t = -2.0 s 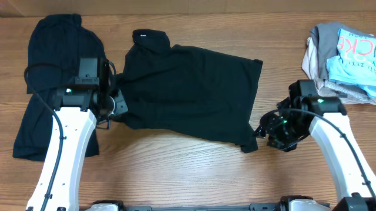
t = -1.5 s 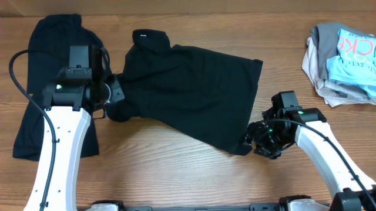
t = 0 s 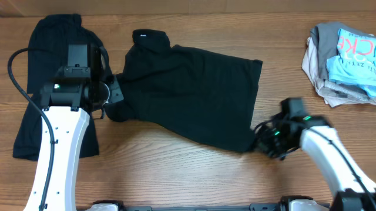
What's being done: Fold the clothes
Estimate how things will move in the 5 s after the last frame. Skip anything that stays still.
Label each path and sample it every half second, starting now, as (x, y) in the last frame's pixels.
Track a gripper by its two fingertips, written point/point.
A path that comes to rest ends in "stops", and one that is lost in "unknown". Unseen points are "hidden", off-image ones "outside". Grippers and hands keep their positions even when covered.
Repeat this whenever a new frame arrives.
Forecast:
black T-shirt with white lettering: (190, 91) (191, 94) (194, 101) (194, 105) stops
robot's left gripper: (110, 95)/(110, 95) (106, 111)/(106, 111) (99, 122)/(99, 122) (104, 109)/(105, 108) (116, 100)/(116, 100) (123, 88)/(123, 88) (124, 85)/(124, 85) (123, 88)/(123, 88) (115, 86)/(115, 86) (111, 96)/(111, 96) (103, 113)/(103, 113)
robot's right gripper: (253, 148)/(253, 148) (290, 126)/(291, 126) (300, 137)/(300, 137) (301, 127)/(301, 127) (295, 116)/(295, 116) (283, 116)/(283, 116) (280, 118)/(280, 118) (271, 120)/(271, 120) (286, 130)/(286, 130) (288, 136)/(288, 136) (295, 155)/(295, 155)

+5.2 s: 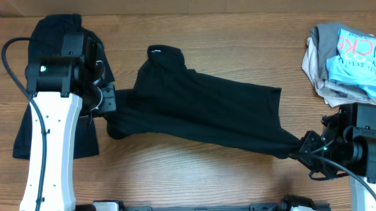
robot's left gripper: (103, 111)/(104, 111) (121, 115)/(121, 115) (127, 99)/(127, 99) (130, 89)/(131, 89) (118, 86)/(143, 79) (132, 89)/(154, 92) (140, 99)/(152, 102) (147, 96)/(149, 96) (151, 84)/(151, 84) (150, 103)/(150, 103) (155, 96)/(155, 96)
robot's right gripper: (296, 156)/(296, 156) (289, 147)/(289, 147) (284, 128)/(284, 128) (281, 123)/(281, 123) (273, 127)/(280, 131) (273, 112)/(285, 118) (272, 110)/(284, 117) stops

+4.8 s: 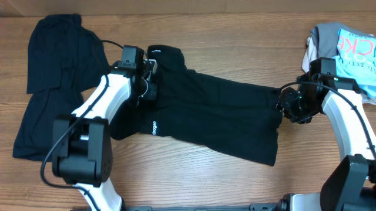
robot's left gripper: (152, 93)/(152, 93) (157, 90)/(157, 90) (145, 84)/(151, 85) (141, 29)/(154, 30) (143, 37)/(162, 40) (149, 47)/(163, 50) (158, 46)/(158, 46) (155, 36)/(155, 36) (150, 42)/(150, 42) (143, 34)/(143, 34) (143, 35)/(143, 35)
robot's right gripper: (272, 109)/(284, 115) (273, 108)/(284, 115) (271, 106)/(286, 114) (277, 86)/(297, 95) (277, 89)/(297, 97) (277, 87)/(297, 95) (280, 85)/(296, 92) (273, 82)/(289, 89) (274, 91)/(290, 97) (265, 92)/(280, 98) (267, 88)/(276, 91)

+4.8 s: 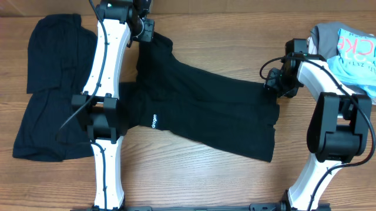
black T-shirt with white lettering: (194, 102) (194, 102) (194, 103) (195, 104) (197, 105) (198, 108) (197, 111) stops
robot's left gripper: (143, 35)/(143, 35) (143, 36)/(143, 36) (142, 40)/(142, 40) (137, 41)/(138, 41) (135, 59)/(136, 59) (135, 72)/(135, 72) (138, 79)/(138, 79) (136, 92)/(136, 92) (130, 112)/(138, 114) (113, 100)/(138, 103) (93, 62)/(126, 59)
robot's right gripper: (265, 87)/(279, 92) (270, 87)/(272, 88) (274, 85)/(274, 85) (280, 76)/(280, 76) (281, 85)/(281, 85) (291, 86)/(292, 86) (280, 117)/(281, 117) (281, 116)/(281, 116) (276, 111)/(286, 115) (269, 107)/(288, 114) (260, 124)/(283, 133)

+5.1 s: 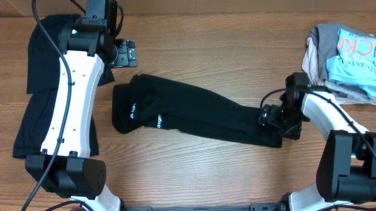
black T-shirt with white lettering: (194, 111) (196, 110) (193, 110) (190, 109) (187, 108) stops
robot's left gripper: (93, 61)/(126, 58) (89, 61)/(123, 57) (81, 64)/(115, 59) (81, 64)/(115, 59) (81, 63)/(115, 59) (82, 63)/(115, 58) (100, 71)/(131, 69) (126, 95)/(150, 98) (126, 105)/(149, 110) (121, 108)/(146, 111) (126, 113)/(149, 114)
robot's right gripper: (259, 126)/(281, 135) (268, 125)/(270, 127) (283, 125)/(283, 126) (258, 112)/(259, 112) (221, 110)/(225, 111) (206, 104)/(222, 105) (209, 104)/(228, 103) (215, 99)/(240, 99) stops

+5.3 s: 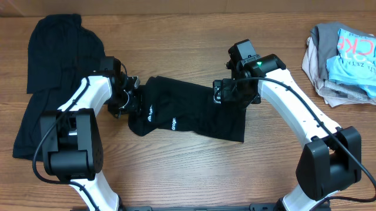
black T-shirt with white lettering: (187, 108) (184, 108) (178, 105) (182, 106) (188, 108) (196, 113) (202, 116) (203, 115) (201, 112) stops
robot's left gripper: (131, 112)/(142, 111) (136, 111)/(136, 111) (129, 98)/(129, 98) (125, 88)/(125, 88) (157, 86)/(157, 86) (185, 94)/(185, 94) (204, 100)/(204, 100) (206, 99)/(208, 101) (200, 68)/(226, 85) (135, 27)/(169, 29) (117, 35)/(152, 35)
robot's right gripper: (215, 100)/(242, 99) (224, 101)/(232, 101) (222, 116)/(222, 116) (218, 119)/(218, 119) (219, 121)/(219, 121) (219, 121)/(219, 121) (220, 121)/(220, 121) (262, 81)/(262, 81) (265, 85)/(265, 85) (224, 95)/(240, 97) (217, 108)/(218, 108)

